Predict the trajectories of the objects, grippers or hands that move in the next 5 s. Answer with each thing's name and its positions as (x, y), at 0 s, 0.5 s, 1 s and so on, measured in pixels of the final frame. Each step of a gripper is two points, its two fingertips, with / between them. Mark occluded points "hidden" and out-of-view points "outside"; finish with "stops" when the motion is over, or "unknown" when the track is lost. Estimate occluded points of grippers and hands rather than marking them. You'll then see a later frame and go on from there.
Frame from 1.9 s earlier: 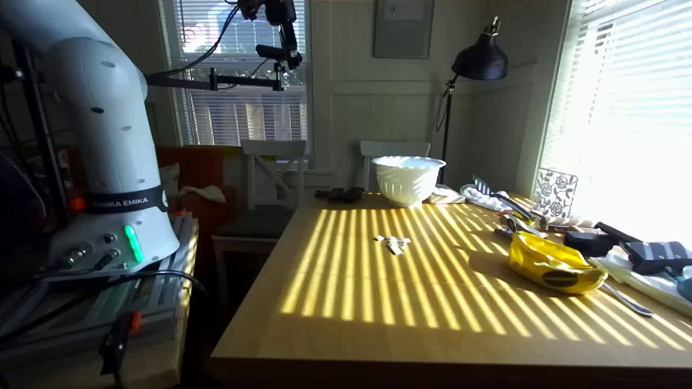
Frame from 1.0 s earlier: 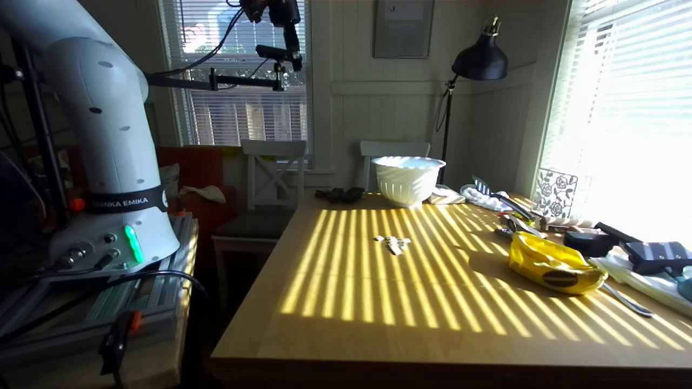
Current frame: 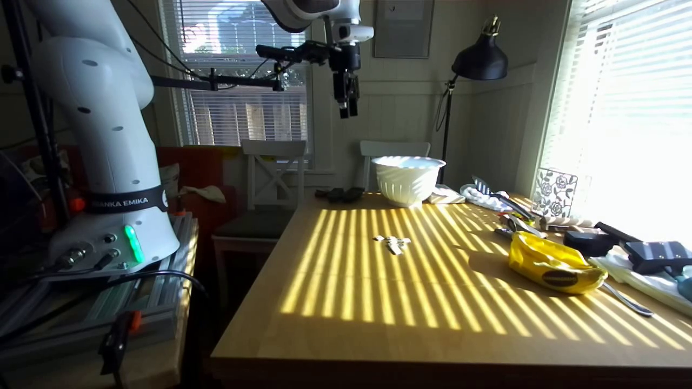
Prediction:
gripper: (347, 118)/(356, 116) (355, 131)/(365, 127) (355, 133)/(364, 129) (367, 157)/(375, 150) (381, 181)/(385, 172) (384, 203)/(384, 198) (390, 220)/(390, 219) (393, 231)/(393, 231) (392, 237)/(392, 237) (394, 236)/(394, 236) (398, 233)/(398, 233)

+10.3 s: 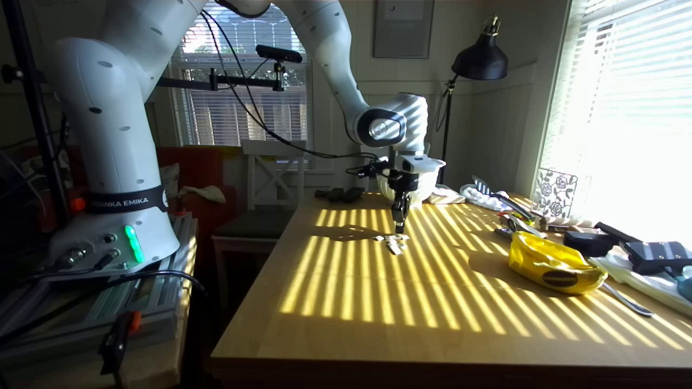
gripper: (400, 232)/(400, 232) (402, 233)/(402, 233) (403, 234)/(404, 234) (403, 234)/(403, 234) (407, 235)/(407, 234) (410, 237)/(410, 237) (415, 241)/(415, 241) (411, 231)/(412, 231) (398, 233)/(399, 232) stops

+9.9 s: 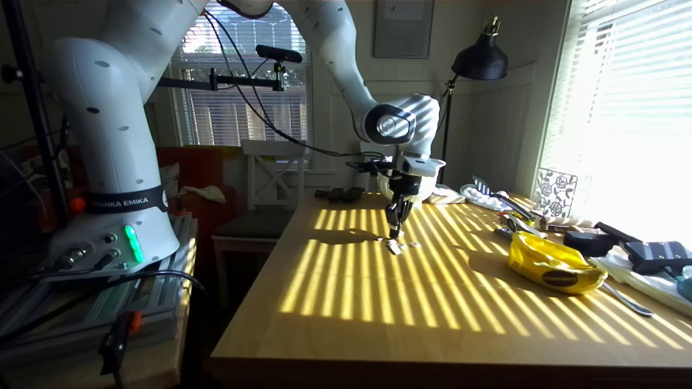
gripper: (394, 237)/(394, 237) (398, 236)/(398, 236) (399, 235)/(399, 235) (399, 234)/(399, 234) (399, 233)/(400, 233) (401, 233)/(401, 233) (408, 225)/(408, 225) (408, 229)/(409, 229) (409, 232)/(409, 232) (411, 233)/(411, 233) (411, 236)/(412, 236)

